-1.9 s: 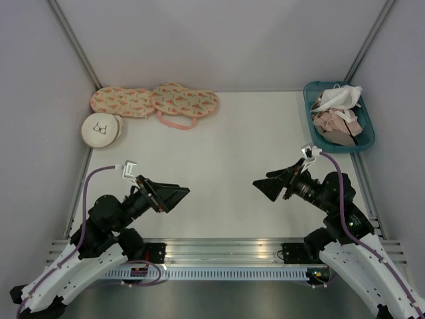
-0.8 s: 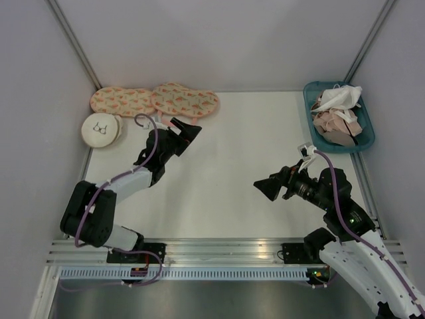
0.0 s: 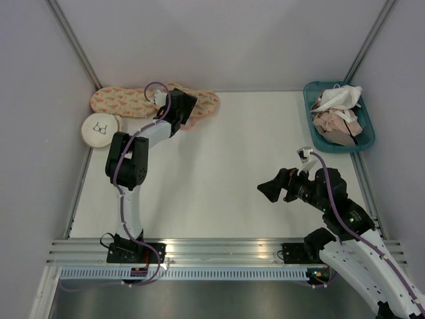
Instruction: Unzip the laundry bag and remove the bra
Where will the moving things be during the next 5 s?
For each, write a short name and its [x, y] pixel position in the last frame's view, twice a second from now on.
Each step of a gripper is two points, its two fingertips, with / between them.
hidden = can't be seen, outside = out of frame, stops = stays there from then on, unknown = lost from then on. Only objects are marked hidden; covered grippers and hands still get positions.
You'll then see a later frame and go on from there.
peach patterned laundry bag with pink strap: [185, 102] [185, 102] [189, 100] [219, 125] [230, 166] [237, 212] [223, 206] [216, 203] stops
robot's left gripper: [189, 114]/[196, 99] [190, 130]/[196, 115] [201, 113]/[201, 112] [221, 131]/[221, 130] [217, 181]/[217, 181] [212, 216]/[212, 217] [196, 208]/[197, 208] [190, 203]/[191, 204] [190, 202]/[191, 203] [190, 202]/[191, 202] [195, 198]/[195, 198]
robot's right gripper: [258, 186]/[275, 182] [256, 187]/[273, 183] [257, 186]/[275, 182] [268, 175]/[287, 173] [279, 162]/[301, 163] [270, 169]/[292, 172] [262, 185]/[276, 188] [248, 188]/[259, 193] [248, 187]/[258, 191] [251, 188]/[264, 191] [247, 188]/[247, 188]

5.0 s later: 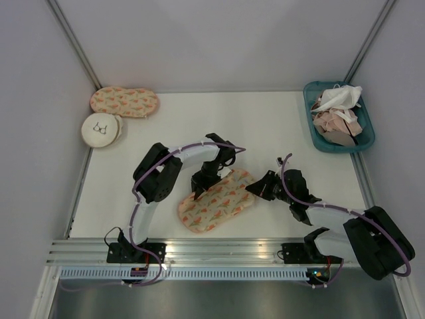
peach patterned laundry bag with pink strap: [216, 200] [226, 192] [243, 183] [235, 184] [230, 184] [236, 181] [251, 176] [251, 174] [249, 173] [242, 178] [238, 176]
robot's left gripper: [194, 198]/[195, 199] [196, 163]/[208, 173] [206, 169]/[224, 171] [217, 216]/[224, 206] [230, 221]/[237, 208] [234, 212]/[241, 198] [235, 209]/[242, 196] [219, 211]/[227, 198] [228, 209]/[237, 196] [228, 202]/[235, 188] [226, 189]/[230, 178]
robot's right gripper: [247, 188]/[247, 188] [255, 186]/[255, 186] [275, 189]/[275, 189] [264, 190]/[264, 190] [260, 188]/[260, 188] [256, 188]/[256, 188] [272, 184]/[272, 184] [284, 188]/[284, 188] [276, 184]/[276, 184] [272, 183]/[272, 183] [264, 187]/[264, 187]

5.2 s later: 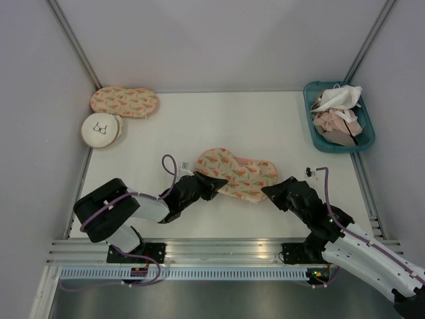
peach patterned laundry bag with pink strap: [236, 175] [235, 175] [233, 178] [229, 182] [228, 185] [226, 184] [225, 183] [223, 183] [219, 180] [217, 171] [222, 164]
robot's left gripper: [226, 181]/[226, 180] [223, 174]/[223, 174] [221, 176]/[221, 176] [216, 181]/[217, 181] [200, 190]/[207, 182] [196, 220]/[206, 209] [206, 203]/[216, 191] [216, 205]/[223, 196] [220, 199]/[220, 199] [217, 181]/[217, 181] [224, 177]/[224, 177]
robot's right gripper: [263, 189]/[264, 191] [264, 188]/[276, 200] [260, 198]/[270, 208] [256, 202]/[256, 202] [257, 200]/[257, 200] [256, 199]/[256, 199] [256, 199]/[256, 199] [252, 198]/[252, 198] [247, 186]/[260, 194] [239, 198]/[253, 196] [228, 203]/[244, 198]

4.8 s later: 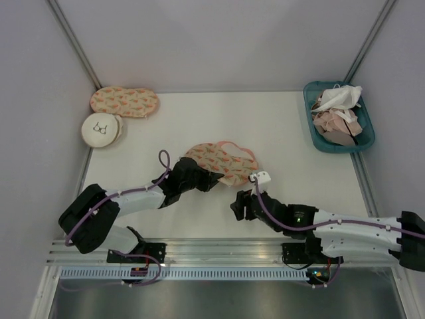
peach patterned laundry bag with pink strap: [221, 163] [223, 164] [224, 164] [224, 164] [224, 166] [230, 167] [237, 167] [235, 172] [230, 175] [227, 178] [228, 179]
robot's left gripper: [223, 176]/[223, 176] [224, 177]/[224, 177] [225, 178]/[225, 178] [224, 178]/[224, 178] [223, 180]/[223, 180] [223, 178]/[223, 178] [224, 171]/[224, 171] [202, 177]/[214, 173] [191, 212]/[200, 202] [197, 210]/[205, 196] [209, 198]/[209, 198]
robot's right gripper: [231, 205]/[245, 200] [230, 194]/[244, 191] [222, 190]/[235, 188] [231, 188]/[231, 188] [247, 190]/[247, 190] [253, 193]/[253, 193] [245, 201]/[245, 201] [244, 207]/[244, 207] [224, 213]/[224, 213] [204, 213]/[204, 213] [205, 212]/[205, 212]

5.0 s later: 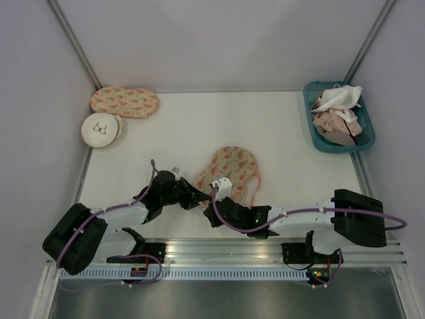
peach patterned laundry bag with pink strap: [228, 179] [232, 174] [234, 174] [236, 182] [238, 185] [233, 188] [216, 206] [216, 202] [216, 204] [216, 204] [214, 198]
robot's left gripper: [210, 197]/[210, 197] [210, 190]/[210, 190] [210, 190]/[210, 190] [209, 193]/[209, 193] [205, 186]/[218, 185] [179, 204]/[195, 199] [188, 212]/[199, 202] [188, 221]/[201, 209] [188, 204]/[198, 191] [194, 206]/[202, 194] [196, 196]/[198, 194]
robot's right gripper: [205, 212]/[205, 212] [216, 210]/[216, 210] [228, 210]/[228, 210] [248, 206]/[248, 206] [251, 207]/[251, 207] [233, 210]/[233, 210] [197, 219]/[197, 219] [199, 211]/[199, 211] [200, 215]/[200, 215] [199, 215]/[199, 215] [205, 214]/[205, 214]

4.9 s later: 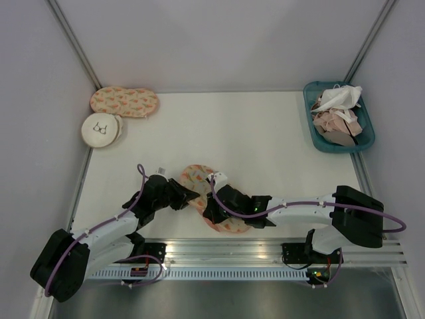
peach patterned laundry bag with pink strap: [214, 199] [213, 188] [221, 180] [224, 176] [225, 175] [227, 172] [219, 173] [213, 174] stops
robot's left gripper: [197, 196]/[198, 194] [192, 189]/[193, 188] [201, 174]/[202, 173] [203, 174]/[204, 174] [204, 173]/[205, 173] [205, 180]/[215, 177] [180, 181]/[196, 177] [186, 212]/[199, 204] [188, 213]/[199, 200] [190, 204]/[197, 195] [195, 197]/[195, 197]
robot's right gripper: [204, 214]/[204, 214] [213, 217]/[213, 217] [225, 222]/[225, 222] [238, 214]/[238, 214] [251, 211]/[251, 211] [259, 203]/[259, 203] [251, 204]/[251, 204] [202, 216]/[202, 216] [194, 215]/[194, 215] [199, 218]/[199, 218] [204, 218]/[204, 218]

